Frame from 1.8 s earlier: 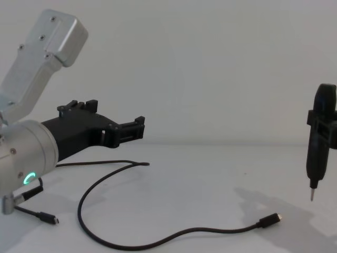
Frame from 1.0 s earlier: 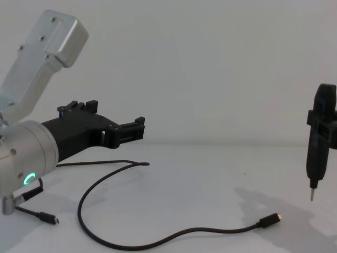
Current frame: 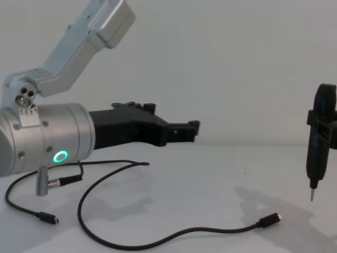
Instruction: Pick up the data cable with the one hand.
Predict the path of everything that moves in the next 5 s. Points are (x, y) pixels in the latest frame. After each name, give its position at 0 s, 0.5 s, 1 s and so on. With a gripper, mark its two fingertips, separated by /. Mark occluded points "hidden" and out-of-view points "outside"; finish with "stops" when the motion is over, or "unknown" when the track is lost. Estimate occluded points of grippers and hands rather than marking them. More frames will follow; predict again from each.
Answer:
left gripper: (198, 128)/(154, 110) (214, 156)/(177, 132) (225, 185)/(196, 154) (220, 208)/(197, 172) (221, 227)/(199, 190) (219, 238)/(196, 201) (216, 239)/(196, 207) (214, 237)/(197, 210) (212, 235)/(198, 212) (211, 233)/(199, 213) (209, 231)/(199, 215)

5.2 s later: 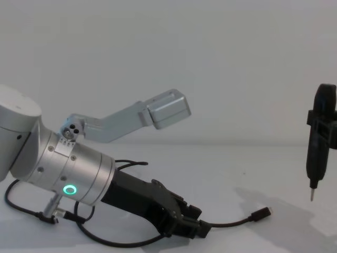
black data cable: (119, 206) (118, 205) (117, 204) (116, 202) (117, 191) (120, 175) (122, 167) (122, 164) stops
black test pen: (320, 137) (320, 137) (320, 137) (320, 133) (320, 112) (320, 78) (317, 58) (312, 54) (307, 57) (303, 62) (302, 63)
left gripper: (209, 230)/(200, 215) (207, 229)/(200, 216) (204, 226)/(200, 218) (202, 221)/(200, 215) (205, 200)/(204, 195) (209, 168)/(208, 163) (211, 153)/(209, 148) (211, 149)/(209, 144) stops
right gripper: (311, 118)/(317, 115) (311, 118)/(317, 115) (311, 118)/(317, 115) (311, 115)/(317, 112) (313, 93)/(319, 91) (318, 54)/(323, 54) (319, 31)/(324, 32) (315, 28)/(320, 29) (308, 35)/(313, 36) (304, 40)/(309, 41) (302, 42)/(307, 43)

